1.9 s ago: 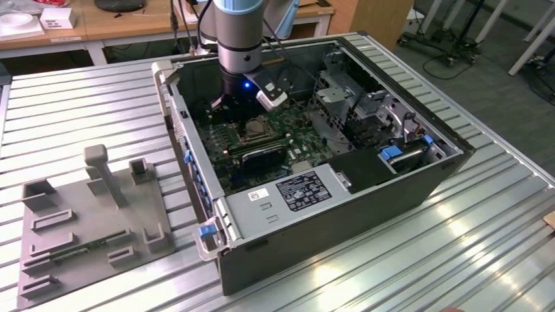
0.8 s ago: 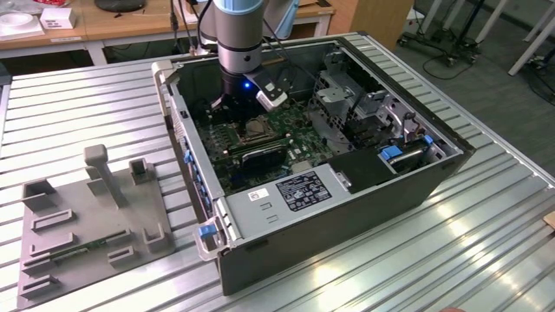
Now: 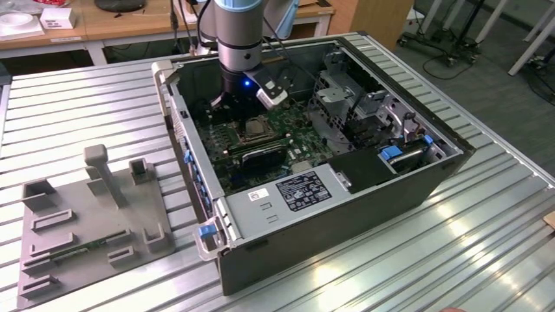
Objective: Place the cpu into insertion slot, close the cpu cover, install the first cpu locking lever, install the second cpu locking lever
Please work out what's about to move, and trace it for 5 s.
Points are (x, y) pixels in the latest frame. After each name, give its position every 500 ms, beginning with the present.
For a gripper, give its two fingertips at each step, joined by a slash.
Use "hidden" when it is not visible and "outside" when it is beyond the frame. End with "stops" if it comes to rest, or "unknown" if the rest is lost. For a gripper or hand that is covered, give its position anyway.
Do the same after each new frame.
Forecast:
gripper: (243, 132)/(243, 132) (243, 130)/(243, 130) (243, 126)/(243, 126) (243, 125)/(243, 125) (244, 125)/(244, 125) (248, 124)/(247, 124) (252, 123)/(252, 123) stops

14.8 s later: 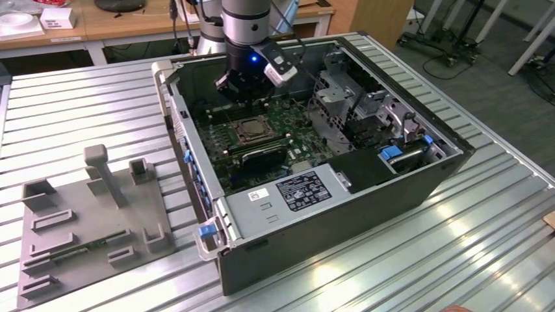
gripper: (249, 116)/(249, 116) (247, 117)/(246, 117) (244, 118)/(244, 118) (244, 118)/(244, 118) (242, 115)/(242, 115) (241, 113)/(241, 113) (240, 113)/(240, 113) (237, 114)/(237, 114) stops

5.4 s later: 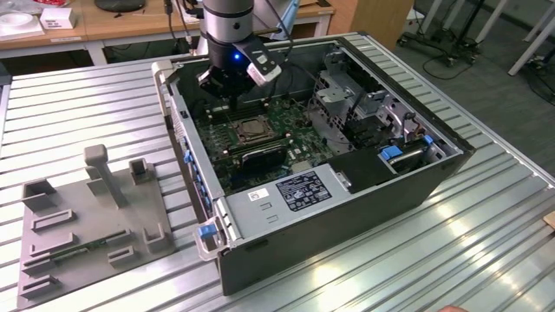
gripper: (234, 110)/(234, 110) (232, 111)/(232, 111) (227, 112)/(227, 112) (223, 113)/(223, 113) (220, 113)/(220, 113) (220, 113)/(220, 113) (219, 113)/(219, 113) stops

